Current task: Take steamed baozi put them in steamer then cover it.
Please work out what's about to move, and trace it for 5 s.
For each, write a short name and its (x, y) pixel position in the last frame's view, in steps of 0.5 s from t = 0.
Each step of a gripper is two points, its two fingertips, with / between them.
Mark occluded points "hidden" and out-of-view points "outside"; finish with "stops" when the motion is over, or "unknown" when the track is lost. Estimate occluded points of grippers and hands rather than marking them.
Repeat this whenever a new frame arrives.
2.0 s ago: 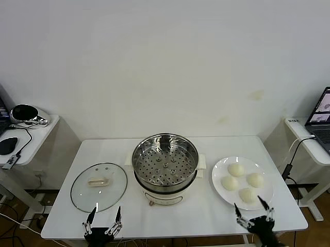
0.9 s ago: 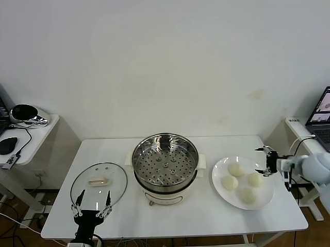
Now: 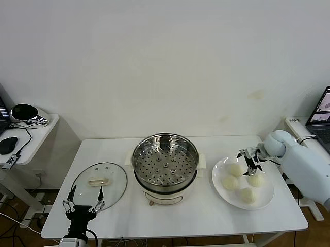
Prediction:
white baozi: (236, 170) (236, 170) (237, 169) (238, 160) (224, 142) (188, 131) (174, 138) (165, 149) stops
robot's left gripper: (75, 185)/(101, 185) (75, 184)/(101, 184) (74, 183)/(101, 184) (74, 181)/(101, 182) (74, 178)/(101, 179) (69, 176)/(96, 177) (67, 176)/(95, 176) (67, 176)/(95, 175) (68, 174)/(96, 174) (73, 173)/(101, 173) (75, 174)/(103, 175)
robot's right gripper: (237, 160)/(243, 176) (236, 163)/(241, 178) (237, 165)/(240, 176) (240, 154)/(243, 165) (220, 120)/(226, 133) (177, 126)/(187, 135) (161, 141)/(174, 146) (159, 147)/(172, 150) (155, 138)/(172, 147) (191, 136)/(204, 152) (224, 154)/(232, 174)

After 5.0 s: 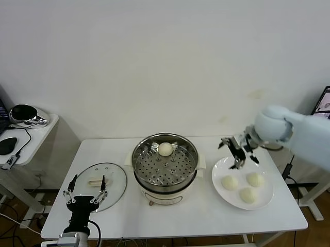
white baozi: (230, 183) (230, 183) (230, 183) (227, 176) (221, 158) (214, 140) (183, 147) (151, 155) (150, 159) (150, 162) (150, 162)
robot's left gripper: (75, 174)/(103, 175) (75, 175)/(102, 176) (75, 175)/(102, 176) (75, 175)/(102, 175) (75, 174)/(102, 174) (74, 172)/(102, 172) (69, 171)/(97, 171) (67, 170)/(96, 170) (69, 169)/(97, 169) (71, 167)/(99, 167) (73, 168)/(102, 169)
robot's right gripper: (224, 154)/(232, 174) (236, 171)/(242, 190) (231, 175)/(236, 193) (228, 178)/(231, 191) (231, 162)/(234, 175) (205, 131)/(208, 146) (168, 138)/(170, 152) (152, 151)/(154, 165) (150, 151)/(152, 169) (172, 140)/(176, 159) (219, 151)/(226, 171)

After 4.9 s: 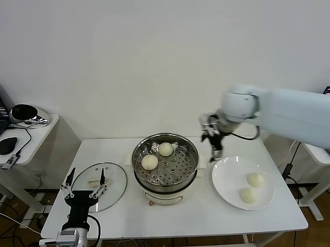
white baozi: (248, 195) (248, 195) (248, 195) (248, 195) (248, 194) (246, 184) (239, 161) (215, 135) (173, 146) (162, 165) (164, 168)
robot's left gripper: (73, 168)/(102, 168) (73, 171)/(102, 172) (75, 172)/(103, 173) (74, 172)/(102, 173) (74, 172)/(102, 173) (74, 172)/(102, 172) (73, 170)/(102, 171) (70, 170)/(98, 170) (65, 170)/(95, 169) (62, 170)/(92, 169) (61, 170)/(91, 169)
robot's right gripper: (211, 147)/(218, 166) (241, 171)/(249, 191) (254, 185)/(263, 205) (252, 185)/(259, 205) (248, 189)/(254, 204) (250, 188)/(254, 200) (246, 167)/(250, 179) (212, 128)/(216, 141) (169, 141)/(178, 153) (158, 162)/(171, 168) (161, 169)/(175, 173)

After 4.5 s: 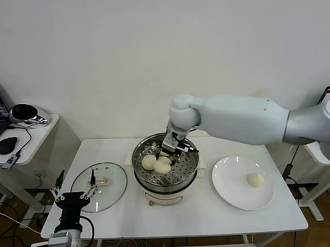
white baozi: (162, 165) (164, 168) (165, 171) (167, 174) stops
white baozi: (255, 180) (255, 180) (255, 180) (255, 180) (255, 180) (255, 180) (255, 180) (255, 179) (255, 178) (254, 171) (237, 147)
robot's left gripper: (62, 170)/(92, 169) (61, 170)/(91, 169) (62, 170)/(91, 169) (62, 169)/(92, 168) (69, 169)/(98, 169) (71, 171)/(100, 172) (69, 172)/(98, 172) (67, 172)/(96, 172) (67, 172)/(96, 172) (68, 172)/(97, 172) (69, 170)/(98, 170)
robot's right gripper: (158, 162)/(171, 168) (161, 169)/(175, 173) (157, 169)/(178, 174) (173, 147)/(192, 159) (218, 144)/(228, 163) (253, 164)/(260, 183) (263, 171)/(269, 189) (257, 172)/(261, 189) (255, 174)/(258, 187) (254, 167)/(257, 179) (236, 142)/(238, 155)

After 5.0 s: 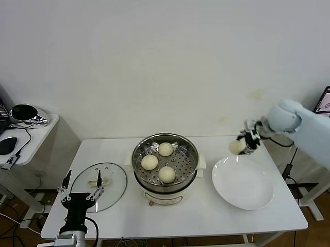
white baozi: (237, 147) (212, 150) (188, 152) (178, 155) (178, 158) stops
robot's left gripper: (69, 170)/(98, 170) (69, 169)/(98, 169) (67, 168)/(96, 168) (64, 168)/(94, 167) (66, 169)/(95, 168) (65, 170)/(94, 169) (67, 180)/(94, 178) (74, 182)/(94, 190) (88, 176)/(96, 189) (91, 166)/(95, 180) (91, 160)/(94, 174)
robot's right gripper: (236, 142)/(238, 155) (200, 136)/(201, 150) (182, 144)/(183, 158) (180, 152)/(181, 165) (180, 147)/(182, 165) (182, 137)/(180, 156) (193, 123)/(180, 140) (252, 136)/(230, 141) (299, 166)/(273, 163) (323, 179)/(292, 173) outside/(299, 176)

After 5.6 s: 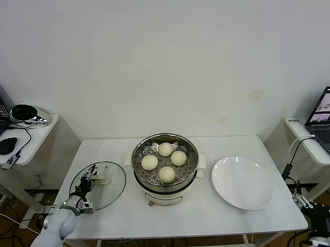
glass lid with cream handle: (97, 186) (96, 186) (85, 179) (109, 166) (134, 153) (146, 153) (156, 156) (166, 160) stops
robot's left gripper: (95, 163)/(97, 171) (96, 167)/(96, 168) (84, 160)/(85, 161) (88, 138)/(89, 140) (126, 128)/(126, 130) (157, 132)/(158, 133) (165, 134)/(165, 136) (165, 135)/(165, 137) (164, 136)/(165, 138) (162, 134)/(164, 146) (144, 146)/(157, 162)
robot's right gripper: (329, 185)/(298, 178) (321, 184)/(290, 178) (306, 182)/(277, 179) (292, 179)/(265, 178) (285, 176)/(258, 175) (282, 177)/(256, 177) (280, 177)/(254, 177) (278, 178)/(252, 178) (277, 178)/(251, 178) (275, 178)/(249, 179) (271, 178)/(246, 179)

